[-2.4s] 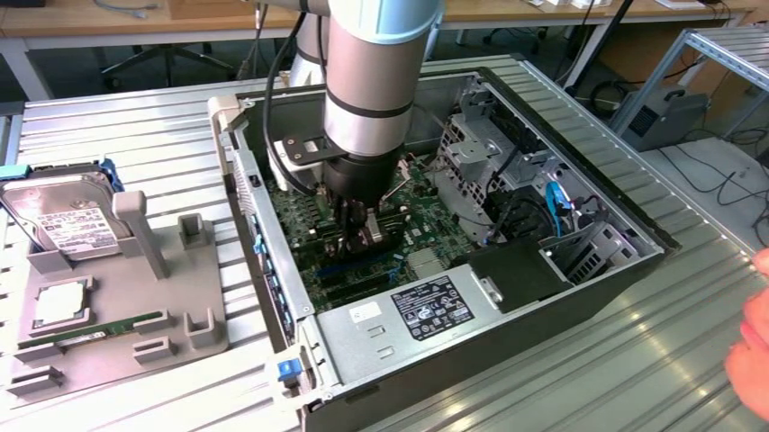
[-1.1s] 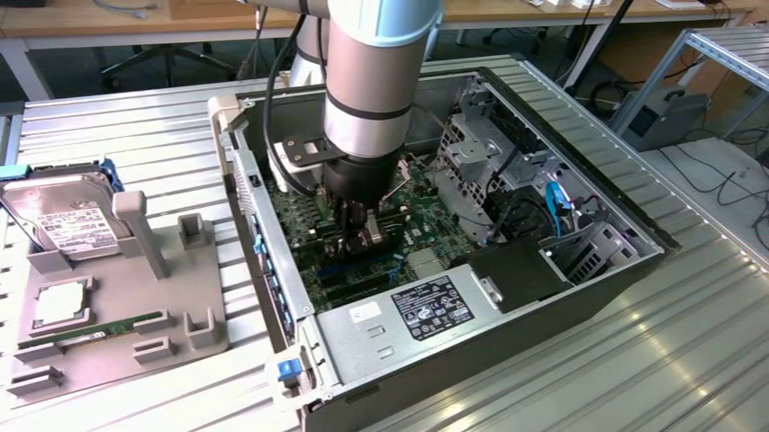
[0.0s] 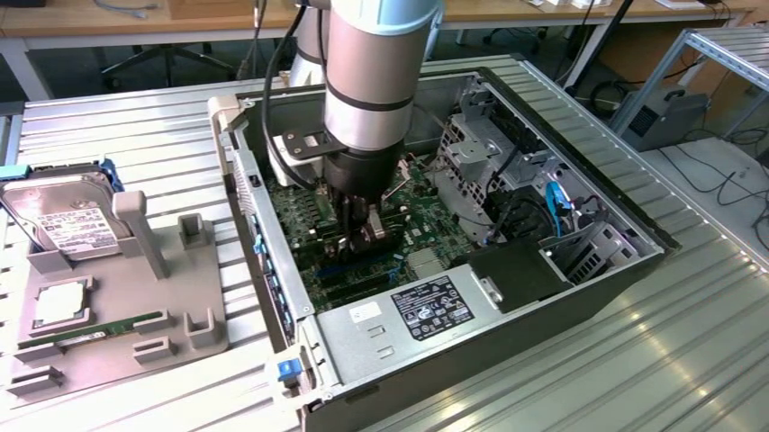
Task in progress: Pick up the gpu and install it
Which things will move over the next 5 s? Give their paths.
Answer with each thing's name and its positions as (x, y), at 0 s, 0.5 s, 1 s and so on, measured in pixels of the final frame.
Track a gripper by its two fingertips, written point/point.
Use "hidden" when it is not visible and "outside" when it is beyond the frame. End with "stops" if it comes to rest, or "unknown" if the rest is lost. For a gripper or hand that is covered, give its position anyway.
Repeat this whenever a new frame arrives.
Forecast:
gripper: (345, 241)/(352, 257) (345, 232)/(353, 248) (344, 218)/(352, 234) (345, 216)/(351, 226) (354, 219)/(355, 219) (361, 217)/(361, 218) (361, 217)/(361, 218) (361, 217)/(361, 218) (355, 219)/(355, 220) (347, 223)/(348, 223) (343, 226)/(343, 226)

